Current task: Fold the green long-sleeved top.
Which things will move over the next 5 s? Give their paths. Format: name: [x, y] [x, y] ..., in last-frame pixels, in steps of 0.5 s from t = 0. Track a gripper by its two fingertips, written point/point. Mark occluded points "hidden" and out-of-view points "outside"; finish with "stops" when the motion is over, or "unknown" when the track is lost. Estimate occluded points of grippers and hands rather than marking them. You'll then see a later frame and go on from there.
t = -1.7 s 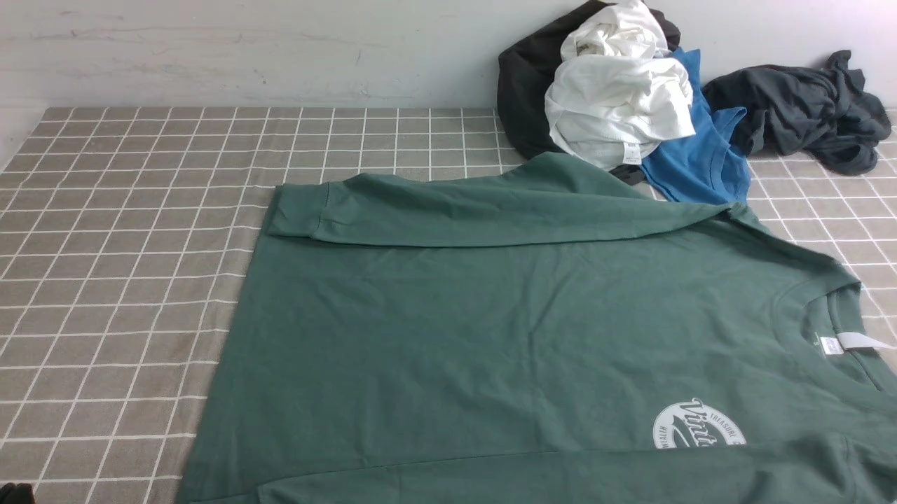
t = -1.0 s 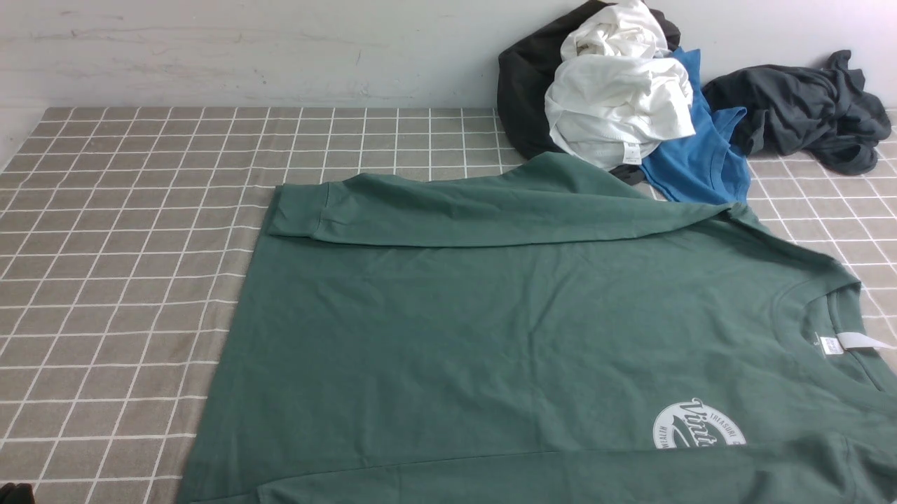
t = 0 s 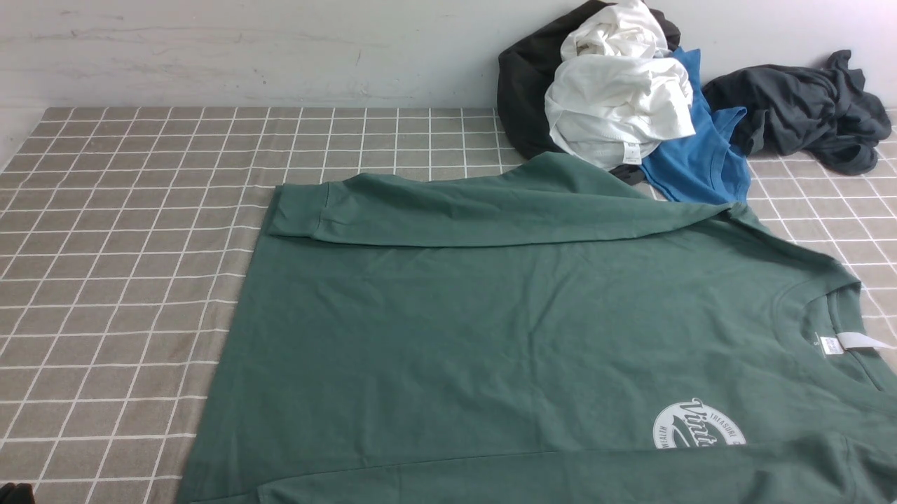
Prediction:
robot's left gripper: outside outside [67, 502]/[67, 502] [101, 493]/[101, 493] [40, 440]/[40, 440] outside [213, 492]/outside outside [259, 501]/outside [293, 271]/[297, 274] [284, 295]/[294, 301]
robot's right gripper: outside outside outside outside outside outside [739, 496]/[739, 496] [738, 494]/[739, 494] [741, 497]/[741, 497] [760, 496]/[760, 496] [790, 489]/[790, 488]

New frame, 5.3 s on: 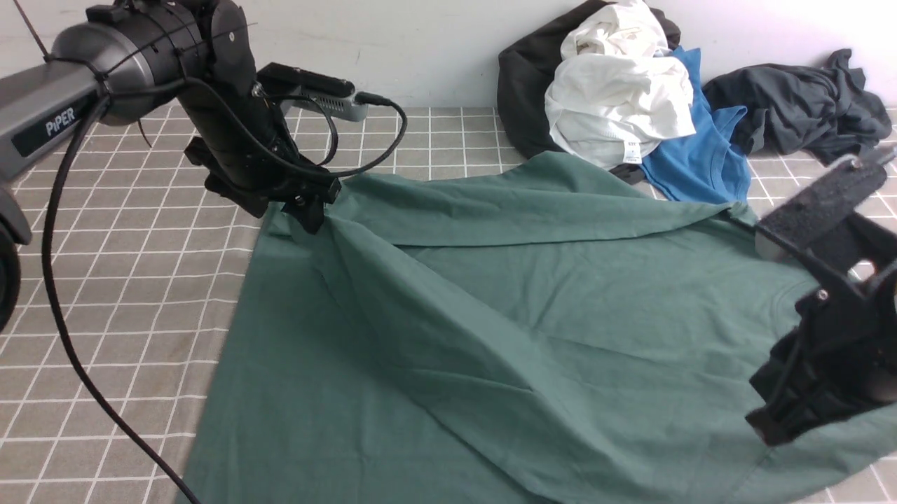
robot's left gripper: [271, 214]/[316, 227] [277, 252]/[326, 266] [302, 256]/[348, 270] [338, 269]/[343, 270] [292, 286]/[297, 287] [250, 343]/[258, 345] [236, 253]/[284, 265] [267, 224]/[311, 230] [282, 232]/[321, 233] [300, 217]/[301, 217] [257, 169]/[259, 169]
robot's right gripper: [770, 394]/[770, 394] [748, 351]/[748, 350] [748, 344]/[748, 344] [748, 342]/[748, 342] [747, 340]/[747, 340] [745, 341]/[745, 341] [739, 333]/[739, 333] stops

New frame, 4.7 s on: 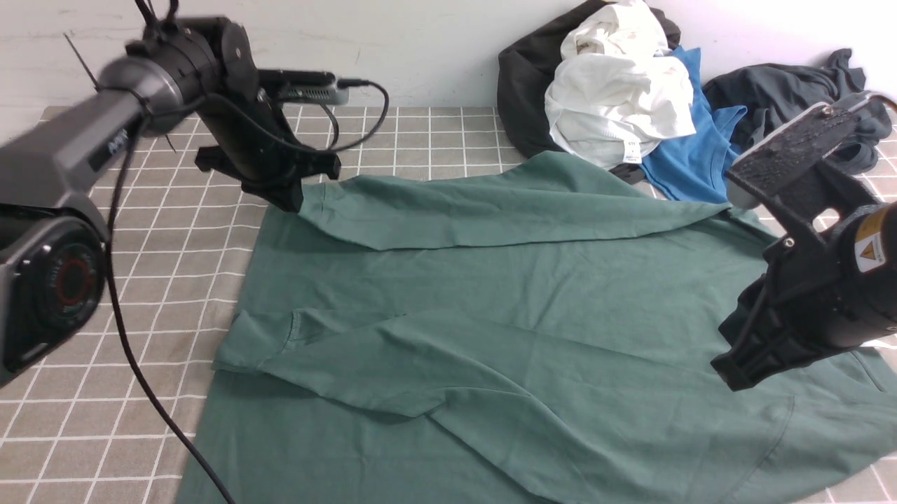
green long-sleeved top: [534, 347] [525, 356] [516, 364] [516, 364] [516, 364] [516, 364] [516, 364] [516, 364] [514, 365] [498, 378] [489, 385]
robot's left gripper: [296, 202]/[297, 202] [199, 237]/[201, 237] [154, 410]/[183, 412] outside outside outside outside outside outside outside outside
robot's right gripper: [736, 334]/[736, 334] [745, 333]/[745, 333] [768, 398]/[768, 398] [749, 462]/[751, 458] [749, 463]/[751, 458] [749, 463]/[751, 458] [749, 463]/[751, 458] [749, 463]/[751, 458] [749, 462]/[752, 457] outside/[755, 498] outside

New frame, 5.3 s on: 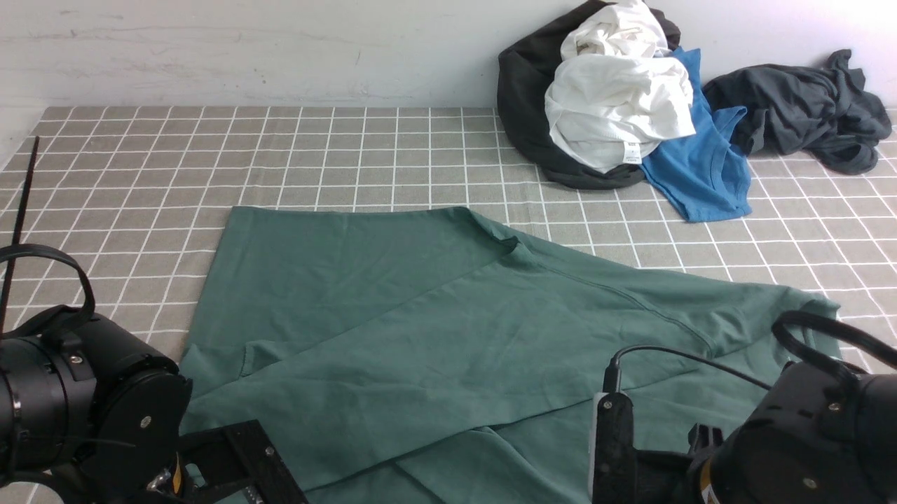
green long-sleeved top: [488, 386] [473, 358] [475, 311] [464, 288] stops
robot's left gripper: outside [148, 497]/[148, 498] [185, 234]/[186, 236] [223, 200]/[224, 201] [208, 200]/[232, 213] [274, 227]/[286, 232] [282, 250]/[282, 250] [263, 214]/[263, 214] [248, 205]/[248, 205] [240, 260]/[240, 260] [242, 267]/[243, 267]
robot's right gripper: outside [673, 480]/[673, 476] [629, 249]/[630, 246] [587, 218]/[589, 216] [572, 201]/[591, 185] [548, 203]/[575, 191] [464, 231]/[489, 225] [568, 181]/[595, 173] [722, 177]/[757, 165] [800, 262]/[851, 263] [763, 310]/[817, 319]

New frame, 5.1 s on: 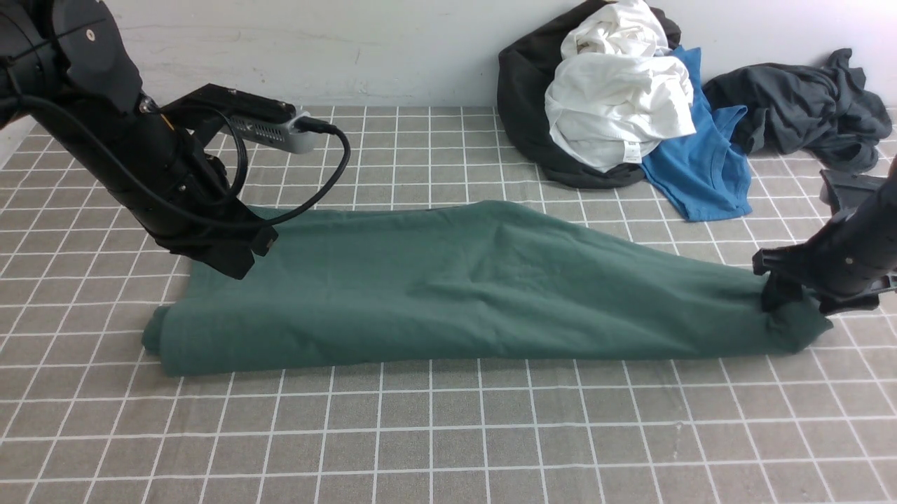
green long-sleeved top: [462, 291] [481, 286] [510, 279] [501, 291] [495, 295] stops
robot's left gripper: [243, 269]/[243, 269] [214, 242]/[214, 242] [169, 191]/[169, 191] [163, 198]/[163, 198] [164, 193]/[164, 193] [170, 217]/[170, 218] [112, 276]/[112, 276] outside outside stops
robot's right gripper: [766, 310]/[808, 315] outside [603, 94]/[611, 91] [372, 223]/[390, 218] [424, 218]/[469, 199] [367, 346]/[406, 314] [451, 154]/[481, 134] [588, 153]/[588, 153] [823, 199]/[823, 199] outside outside

